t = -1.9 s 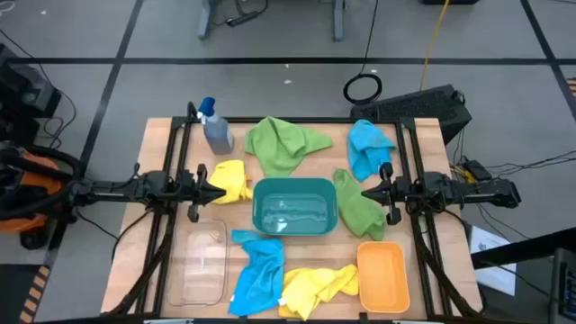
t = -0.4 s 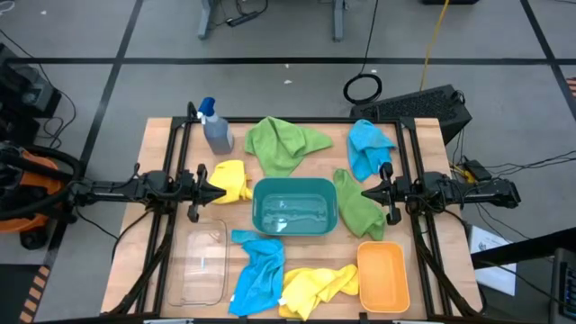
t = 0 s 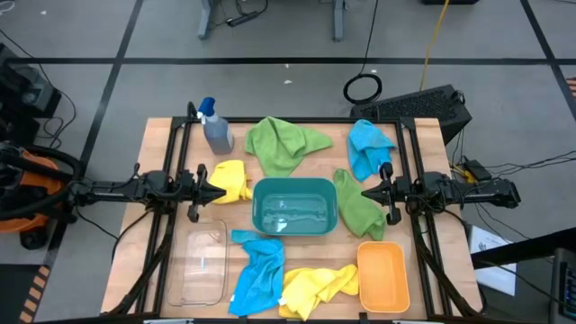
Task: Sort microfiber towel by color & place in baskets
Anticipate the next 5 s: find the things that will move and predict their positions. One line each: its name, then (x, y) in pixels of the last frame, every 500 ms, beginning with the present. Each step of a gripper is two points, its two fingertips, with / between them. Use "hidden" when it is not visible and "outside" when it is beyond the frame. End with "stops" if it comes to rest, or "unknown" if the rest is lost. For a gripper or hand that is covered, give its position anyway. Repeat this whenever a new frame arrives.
robot's left gripper: (226, 192)/(226, 194) (226, 192)/(226, 194) (226, 192)/(226, 194) (226, 191)/(226, 193) (226, 188)/(226, 190) (226, 184)/(226, 186) (222, 175)/(222, 176) (224, 171)/(225, 173) stops
robot's right gripper: (361, 194)/(361, 194) (361, 194)/(361, 194) (362, 193)/(362, 193) (367, 177)/(367, 177) (367, 154)/(367, 154) (369, 148)/(370, 146) (368, 151)/(373, 148) (366, 150)/(376, 143) (359, 147)/(372, 138) (360, 156)/(369, 149) (363, 152)/(364, 151)

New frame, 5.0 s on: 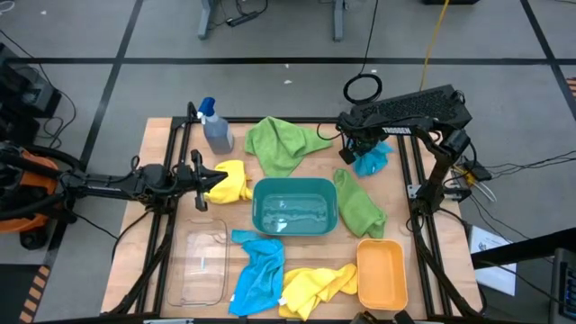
blue microfiber towel: (368, 152) (357, 155) (336, 164) (312, 197) (288, 225) (268, 242) (272, 229) (269, 229) (265, 233) (262, 241) (265, 240)
robot's left gripper: (228, 173)/(228, 175) (228, 173)/(228, 175) (226, 174)/(227, 176) (226, 195)/(226, 197) (249, 219)/(248, 222) (264, 236)/(263, 238) (265, 236)/(265, 238) (262, 230)/(260, 247) (255, 241)/(251, 263) (260, 239)/(255, 260) (265, 235)/(261, 255)
robot's right gripper: (363, 152)/(364, 151) (357, 150)/(357, 150) (339, 165)/(339, 165) (321, 202)/(321, 202) (295, 230)/(295, 230) (276, 243)/(276, 243) (274, 230)/(274, 229) (269, 237)/(269, 237) (268, 236)/(268, 236) (265, 247)/(265, 247) (262, 248)/(262, 248)

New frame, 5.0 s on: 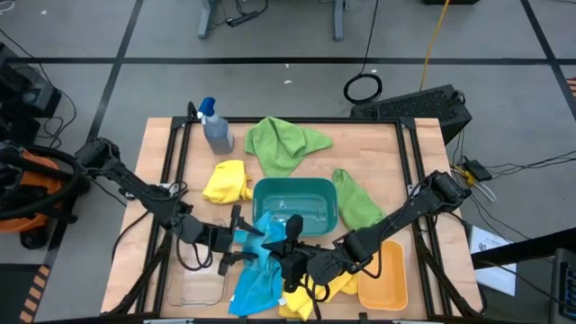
blue microfiber towel: (265, 240) (267, 235) (264, 229) (261, 227) (261, 229) (260, 231) (259, 234) (274, 226) (295, 215) (311, 207) (309, 206)
robot's left gripper: (265, 235)/(261, 255) (266, 236)/(266, 238) (263, 228)/(263, 231) (257, 227)/(257, 229) (257, 227)/(257, 229) (257, 238)/(256, 241) (257, 236)/(255, 250) (252, 233)/(250, 254) (246, 237)/(243, 257) stops
robot's right gripper: (262, 248)/(262, 248) (264, 238)/(266, 231) (272, 245)/(281, 226) (270, 251)/(282, 224) (253, 246)/(265, 218) (255, 247)/(261, 228) (261, 241)/(262, 238) (274, 236)/(275, 235) (299, 213)/(300, 211) (306, 214)/(307, 213) (308, 214)/(308, 213)

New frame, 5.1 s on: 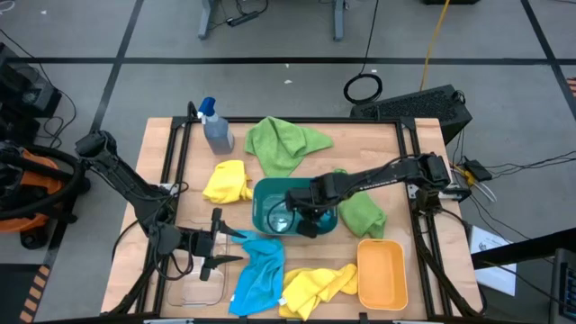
blue microfiber towel: (309, 205) (311, 207) (312, 207) (303, 207) (293, 209) stops
robot's left gripper: (246, 238)/(242, 258) (246, 238)/(242, 258) (246, 242)/(241, 262) (246, 242)/(241, 262) (246, 243)/(242, 262) (252, 253)/(246, 272) stops
robot's right gripper: (308, 215)/(309, 213) (311, 217)/(315, 209) (312, 214)/(317, 201) (304, 212)/(309, 199) (281, 251)/(284, 241) (277, 270)/(279, 259) (265, 277)/(267, 260) (272, 265)/(274, 252) (270, 267)/(270, 266) (267, 260)/(267, 260) (262, 258)/(262, 258)

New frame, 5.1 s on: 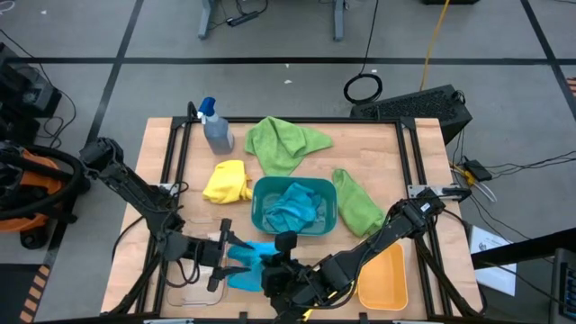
blue microfiber towel: (251, 265) (254, 257) (250, 257) (246, 257) (243, 257) (238, 258) (230, 261) (226, 264) (221, 267) (225, 264) (231, 264)
robot's left gripper: (255, 250)/(251, 270) (264, 249)/(261, 265) (253, 257)/(252, 260) (243, 253)/(243, 254) (243, 249)/(243, 250) (235, 248)/(235, 249) (229, 253)/(229, 254) (223, 244)/(223, 246) (220, 260)/(220, 262) (225, 242)/(225, 244) (234, 247)/(234, 249)
robot's right gripper: (261, 258)/(261, 257) (258, 257)/(258, 257) (269, 264)/(269, 258) (301, 266)/(305, 255) (298, 230)/(301, 221) (262, 262)/(262, 251) (248, 271)/(249, 260) (258, 268)/(261, 257) (240, 263)/(242, 251) (236, 293)/(235, 279) (236, 280)/(236, 268)

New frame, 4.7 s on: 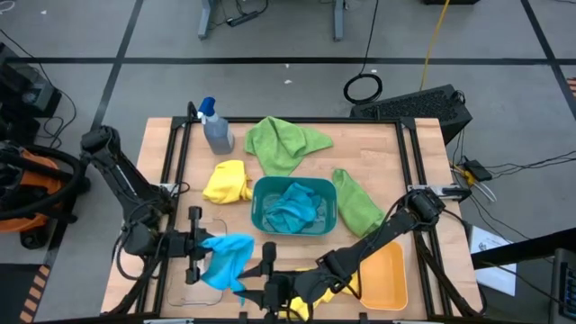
blue microfiber towel: (228, 261) (234, 265) (233, 267) (233, 267) (234, 267) (241, 259) (264, 229) (280, 201) (280, 205) (281, 209) (282, 211)
robot's left gripper: (230, 243)/(230, 245) (235, 250)/(235, 252) (236, 253)/(236, 255) (236, 260)/(235, 262) (237, 259)/(236, 261) (235, 255)/(231, 269) (226, 241)/(224, 257) stops
robot's right gripper: (234, 293)/(234, 279) (239, 283)/(239, 273) (241, 272)/(244, 259) (238, 265)/(242, 246) (240, 256)/(241, 253) (248, 246)/(248, 246) (272, 227)/(272, 227) (292, 187)/(292, 187) (283, 205)/(283, 205) (284, 214)/(286, 209) (299, 220)/(304, 206)

